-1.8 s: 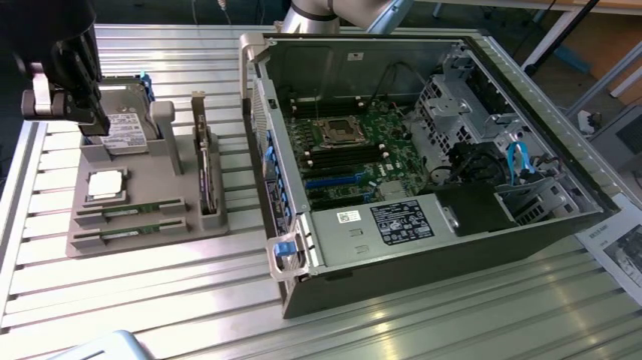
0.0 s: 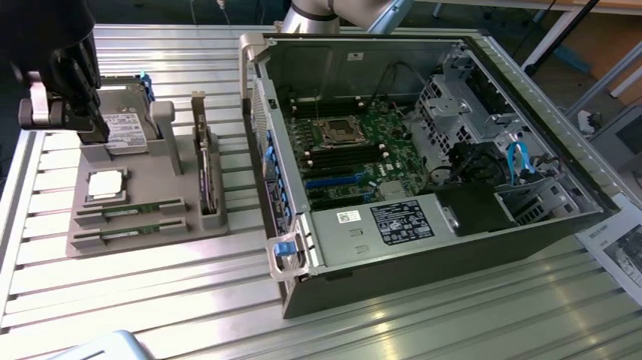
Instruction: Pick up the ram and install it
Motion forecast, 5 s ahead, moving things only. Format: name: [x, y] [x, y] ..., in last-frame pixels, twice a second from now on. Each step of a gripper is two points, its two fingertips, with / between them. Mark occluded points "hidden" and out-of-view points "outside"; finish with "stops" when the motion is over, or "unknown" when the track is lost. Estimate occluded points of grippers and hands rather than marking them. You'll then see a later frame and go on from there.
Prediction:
gripper: [78, 138]/[78, 138] [77, 139]/[77, 139] [77, 139]/[77, 140] [78, 141]/[78, 142] [80, 146]/[80, 146] [82, 153]/[82, 153] [85, 161]/[85, 161] [89, 172]/[89, 172] [90, 175]/[90, 175] stops

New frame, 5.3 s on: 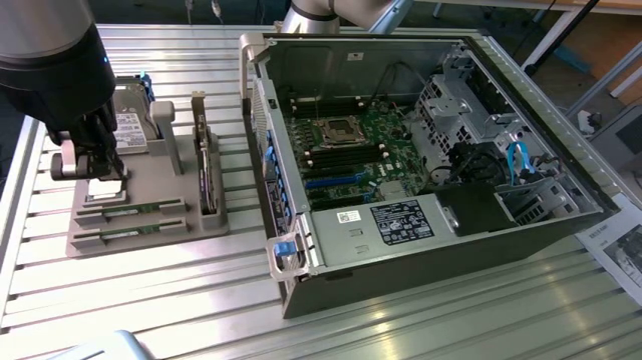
gripper: [92, 173]/[89, 177] [92, 173]/[88, 177] [93, 171]/[87, 179] [93, 171]/[87, 179] [94, 173]/[88, 181] [96, 177]/[90, 185] [98, 181]/[92, 189] [100, 186]/[94, 194] [103, 193]/[98, 201] [105, 196]/[99, 205] [106, 200]/[101, 209]

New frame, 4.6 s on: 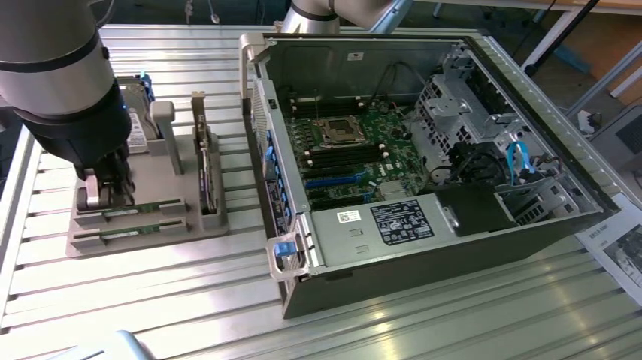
gripper: [105, 197]/[100, 206] [107, 201]/[102, 209] [108, 203]/[103, 212] [108, 205]/[104, 213] [112, 205]/[108, 214] [117, 205]/[112, 214] stops

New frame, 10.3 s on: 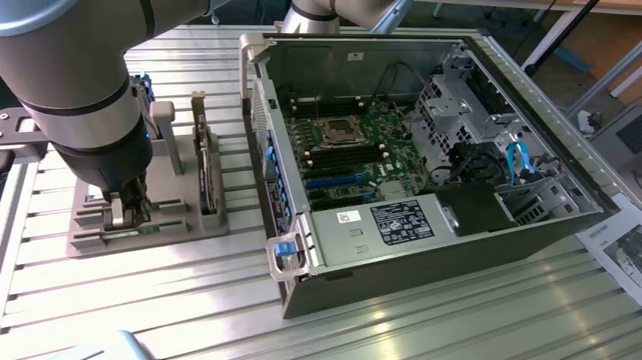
gripper: [119, 217]/[114, 226] [119, 218]/[115, 227] [121, 221]/[116, 229] [122, 224]/[118, 233] [123, 227]/[119, 235] [124, 228]/[119, 237] [124, 228]/[120, 236] [125, 226]/[120, 235] [126, 229]/[122, 238] stops

